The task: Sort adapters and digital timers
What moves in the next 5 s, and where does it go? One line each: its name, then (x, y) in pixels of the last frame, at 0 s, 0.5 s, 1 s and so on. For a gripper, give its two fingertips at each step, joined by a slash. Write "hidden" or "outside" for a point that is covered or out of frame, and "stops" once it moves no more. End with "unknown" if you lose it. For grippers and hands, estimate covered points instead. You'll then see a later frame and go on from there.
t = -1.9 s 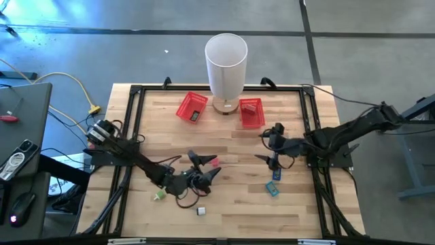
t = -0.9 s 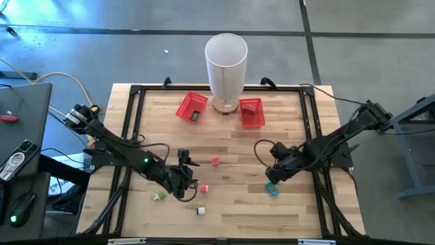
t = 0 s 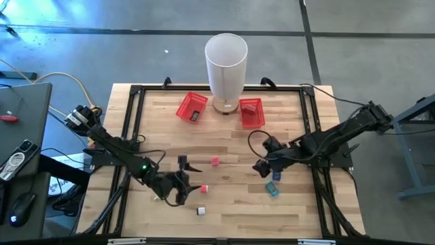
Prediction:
blue digital timer: (277, 174) (277, 174) hidden hidden hidden hidden hidden hidden hidden (245, 151) (238, 146)
robot's left gripper: (202, 172)/(202, 186) (202, 171)/(201, 185) (202, 169)/(203, 182) (203, 169)/(203, 183) (204, 166)/(204, 179) (201, 164)/(201, 177) (199, 164)/(199, 177) (199, 165)/(199, 177) (200, 162)/(200, 175) (203, 156)/(205, 169) (208, 149)/(211, 162)
robot's right gripper: (253, 167)/(265, 159) (265, 170)/(280, 162) (271, 173)/(286, 165) (271, 173)/(285, 164) (267, 175)/(282, 168) (272, 176)/(288, 173) (270, 176)/(285, 173) (273, 175)/(278, 172) (268, 169)/(272, 166) (253, 157)/(256, 152) (242, 145)/(245, 139)

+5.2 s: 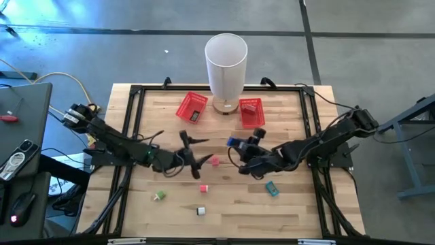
blue digital timer: (233, 143) (224, 149) (220, 151) (218, 153) (217, 155) (215, 154) (205, 138) (192, 111) (187, 103) hidden hidden
robot's left gripper: (209, 140)/(214, 153) (216, 139)/(219, 153) (219, 142)/(220, 157) (220, 146)/(220, 161) (221, 147)/(220, 161) (220, 152)/(220, 161) (209, 136)/(210, 144) (188, 103)/(192, 108) stops
robot's right gripper: (234, 146)/(237, 140) (224, 153)/(225, 146) (221, 154)/(222, 147) (220, 158)/(220, 151) (219, 158)/(219, 151) (220, 165)/(220, 152) (227, 171)/(226, 153) stops

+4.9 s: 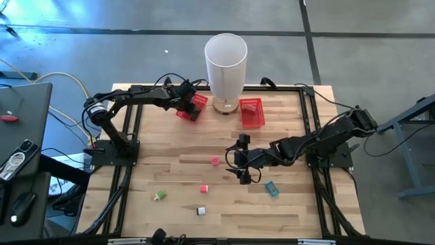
robot's left gripper: (188, 104)/(192, 107) (188, 104)/(194, 108) (187, 109)/(193, 115) (184, 128)/(188, 136) (168, 153)/(170, 163) (158, 168)/(159, 178) (154, 171)/(154, 181) (154, 182)/(153, 193) (155, 192)/(153, 202) (155, 194)/(153, 204) (157, 195)/(156, 205)

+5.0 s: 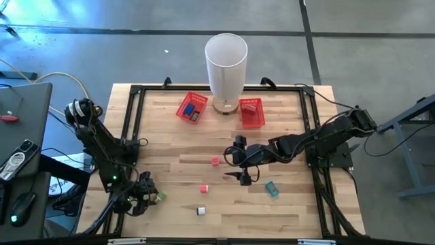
green plug adapter: (160, 197) (162, 198) (168, 202) (171, 203) stops
robot's left gripper: (157, 195)/(156, 205) (158, 197)/(156, 207) (160, 196)/(159, 206) (164, 197)/(164, 207) (160, 208)/(161, 215) (161, 208)/(162, 214) (159, 204)/(161, 210) (161, 199)/(163, 204) (160, 193)/(161, 198) (154, 181)/(157, 189) (164, 173)/(170, 180)
robot's right gripper: (225, 173)/(223, 155) (225, 173)/(224, 155) (225, 173)/(224, 155) (225, 173)/(224, 155) (225, 173)/(224, 156) (227, 177)/(224, 159) (226, 176)/(224, 159) (227, 177)/(224, 159) (229, 184)/(225, 166) stops

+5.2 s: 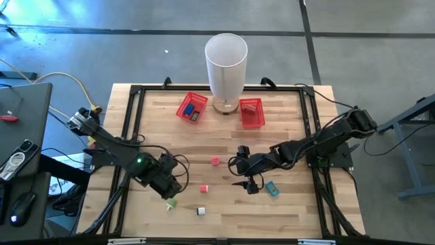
robot's left gripper: (166, 173)/(173, 180) (162, 185)/(170, 190) (163, 193)/(171, 198) (170, 195)/(177, 200) (169, 199)/(177, 204) (168, 199)/(175, 204) (166, 199)/(174, 204) (166, 201)/(174, 206) (167, 201)/(174, 207) (169, 201)/(175, 205) (171, 200)/(176, 203)
robot's right gripper: (232, 184)/(229, 167) (234, 192)/(230, 175) (237, 197)/(232, 180) stops

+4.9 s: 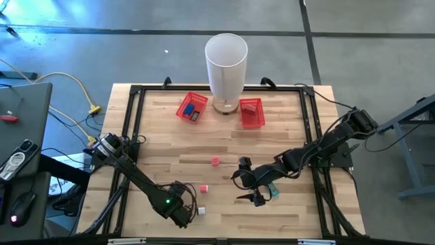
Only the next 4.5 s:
green plug adapter: hidden hidden hidden (213, 202) (220, 196) (228, 191) (229, 191) (229, 194) (233, 190) (237, 185)
robot's left gripper: (170, 200)/(175, 204) (180, 185)/(184, 189) (200, 189)/(202, 196) (217, 202)/(215, 208) (227, 195)/(226, 199) (231, 191)/(229, 195) (230, 191)/(229, 196) (230, 191)/(228, 196) (231, 188)/(229, 196) (233, 163)/(235, 173)
robot's right gripper: (237, 198)/(232, 180) (237, 199)/(232, 182) (233, 202)/(226, 184) (236, 212)/(231, 192) (232, 206)/(226, 187) (228, 204)/(223, 186) (227, 200)/(223, 190) (226, 198)/(224, 192) (229, 197)/(227, 191) (241, 180)/(242, 174)

